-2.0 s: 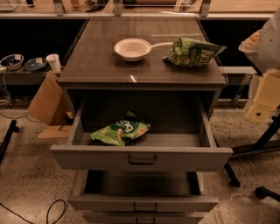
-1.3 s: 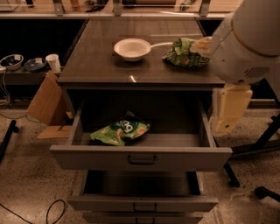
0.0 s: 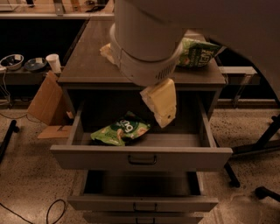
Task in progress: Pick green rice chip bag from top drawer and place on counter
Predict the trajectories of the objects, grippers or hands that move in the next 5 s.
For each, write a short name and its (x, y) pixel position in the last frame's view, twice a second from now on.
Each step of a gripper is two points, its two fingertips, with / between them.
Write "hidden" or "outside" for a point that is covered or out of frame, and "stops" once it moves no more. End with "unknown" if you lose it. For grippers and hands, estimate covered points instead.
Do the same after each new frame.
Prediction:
green rice chip bag: (121, 130) (121, 130) (121, 130) (121, 130) (121, 130) (121, 130) (121, 130) (121, 130) (121, 130) (118, 129) (115, 128)
robot gripper: (163, 126)/(101, 51) (141, 98)/(80, 41) (129, 94)/(73, 49) (127, 103)/(77, 67) (133, 118)/(88, 87) (133, 120)/(89, 89) (134, 126)/(91, 97) (137, 135)/(95, 109) (134, 141)/(94, 116) (127, 140)/(93, 121) (119, 138)/(100, 127)

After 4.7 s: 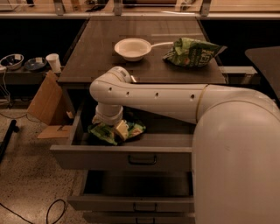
green rice chip bag: (117, 129) (115, 128) (117, 129) (133, 131) (145, 133) (150, 127) (146, 109) (134, 92) (112, 78) (95, 68) (96, 65)
robot gripper: (125, 140)/(93, 123) (119, 138)/(102, 127) (119, 136)/(109, 129) (134, 139)/(125, 132) (145, 141)/(136, 133) (150, 135)/(141, 128) (147, 117)/(137, 110) (136, 101)/(126, 94) (115, 86)/(104, 79) (100, 76)/(90, 68) (101, 72)/(91, 65)

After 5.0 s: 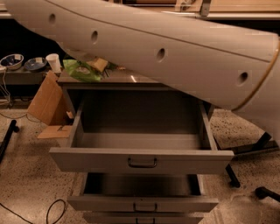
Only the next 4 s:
green rice chip bag: (96, 65) (99, 66) (93, 59) (84, 53) (78, 52) (76, 53) (76, 54) (73, 57) (73, 65)
robot gripper: (101, 72)/(91, 65) (103, 72)/(93, 65) (98, 65)/(87, 58) (91, 58)/(78, 52) (85, 56)/(72, 50) (83, 56)/(70, 51) (83, 57)/(69, 52) (86, 58)/(57, 50) (100, 60)/(37, 44)

